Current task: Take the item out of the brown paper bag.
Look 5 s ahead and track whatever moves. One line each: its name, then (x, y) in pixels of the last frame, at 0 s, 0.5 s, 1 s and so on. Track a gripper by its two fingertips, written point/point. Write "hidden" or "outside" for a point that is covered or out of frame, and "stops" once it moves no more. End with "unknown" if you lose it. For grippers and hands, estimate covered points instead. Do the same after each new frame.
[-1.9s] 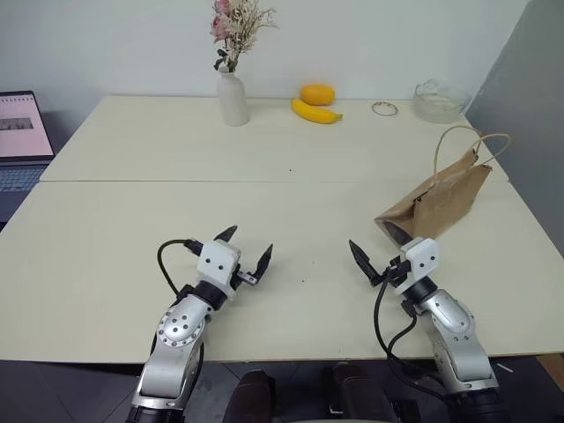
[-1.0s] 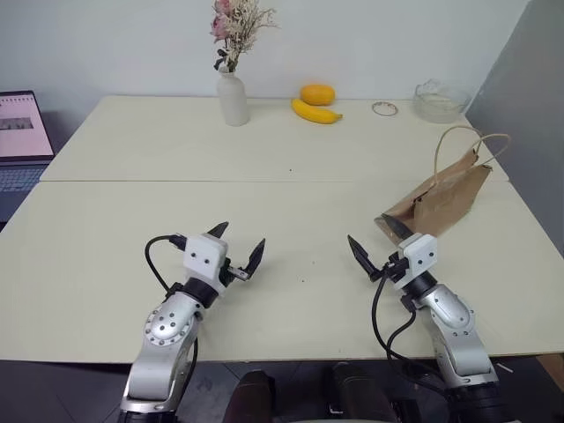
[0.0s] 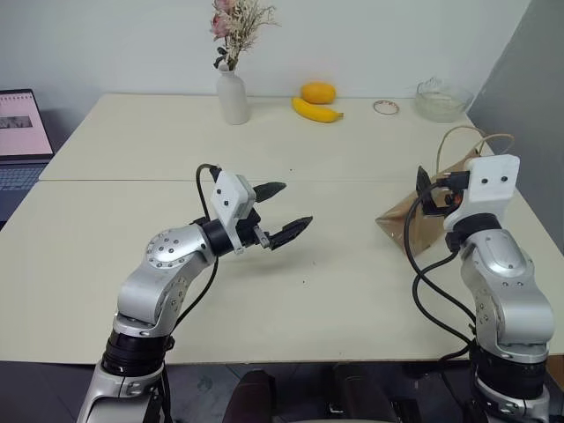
brown paper bag: (438, 198) (438, 198) (438, 198) (436, 201) (432, 190) (383, 177) (339, 175) (314, 174) (294, 173) (297, 174) (301, 174)
left gripper: (286, 184)/(313, 217) (292, 179)/(316, 215) (295, 176)/(317, 214) (295, 176)/(317, 214) (293, 174)/(317, 210) (278, 182)/(303, 213) (248, 190)/(277, 218) (235, 198)/(267, 222) (225, 204)/(259, 226) (226, 202)/(261, 225) (231, 182)/(258, 200)
right gripper: (420, 166)/(472, 160) (418, 156)/(472, 154) (417, 141)/(470, 144) (447, 132)/(462, 134) (456, 110)/(461, 110) (379, 104)/(382, 99) (323, 100)/(327, 94) (295, 108)/(298, 103) (274, 115)/(276, 110) (287, 115)/(288, 111) (308, 137)/(316, 123)

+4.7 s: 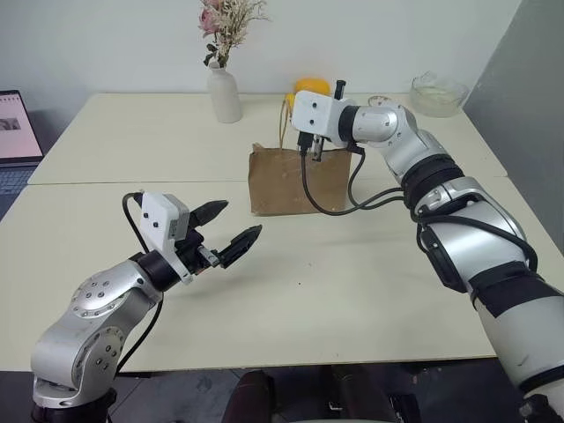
brown paper bag: (300, 174) (302, 174) (305, 174) (308, 185) (312, 203) (316, 221) (316, 239) (316, 238) (316, 232) (316, 227) (314, 221)
left gripper: (228, 202)/(263, 226) (233, 169)/(255, 184) (237, 135)/(247, 141) (250, 147)/(254, 149) (263, 185)/(267, 188) (277, 224)/(279, 228) (285, 248)/(284, 264) (298, 255)/(293, 286) (316, 237)/(315, 255) (335, 219)/(337, 225) (338, 194)/(341, 197)
right gripper: (293, 117)/(295, 110) (317, 150)/(329, 132) (341, 184)/(363, 154) (350, 219)/(375, 186) (361, 238)/(386, 203) (372, 256)/(396, 220) (370, 275)/(391, 235) (360, 297)/(378, 254) (349, 308)/(364, 263) (338, 319)/(351, 273) (321, 315)/(328, 282)

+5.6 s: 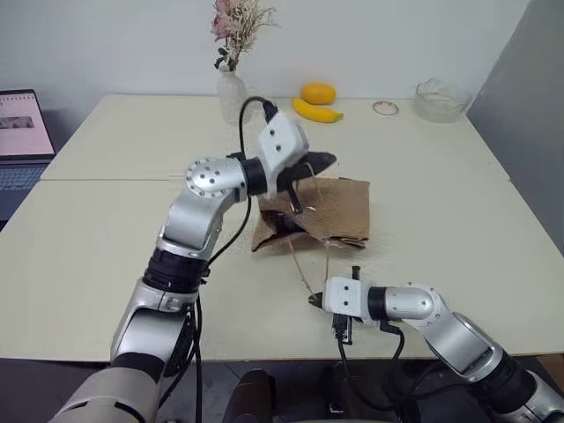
brown paper bag: (313, 218) (311, 212) (310, 206) (311, 212) (310, 225) (311, 224) (311, 226) (310, 226) (305, 224) (296, 219) (295, 215)
red ketchup bottle: (305, 226) (305, 219) (305, 214) (305, 216) (304, 222) (305, 221) (303, 222) (302, 224) (296, 228) (289, 212) (365, 173)
left gripper: (334, 156)/(337, 159) (327, 137)/(330, 141) (329, 123)/(332, 126) (334, 116)/(336, 121) (334, 113)/(337, 118) (333, 109)/(335, 112) (334, 110)/(337, 114) (333, 110)/(335, 114) (329, 111)/(332, 114) (325, 112)/(328, 116) (317, 116)/(320, 120)
right gripper: (308, 301)/(309, 297) (309, 294)/(312, 282) (312, 287)/(317, 264) (330, 286)/(337, 251) (337, 275)/(345, 238) (282, 252)/(294, 213) (287, 245)/(297, 211) (291, 242)/(298, 214) (294, 243)/(299, 218) (285, 240)/(298, 192) (352, 196)/(372, 157)

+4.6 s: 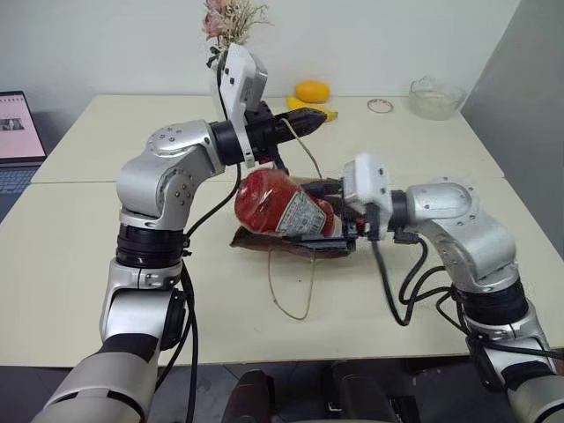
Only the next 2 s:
brown paper bag: (294, 218) (295, 214) (295, 211) (295, 204) (297, 195)
red ketchup bottle: (287, 208) (384, 164) (418, 205) (423, 215) (424, 214)
left gripper: (324, 113)/(327, 116) (316, 117)/(318, 121) (314, 118)/(316, 122) (298, 115)/(300, 119) (283, 117)/(298, 141)
right gripper: (282, 239)/(298, 186) (370, 185)/(390, 150) (407, 222)/(421, 191) (378, 236)/(401, 196) (348, 229)/(376, 191)

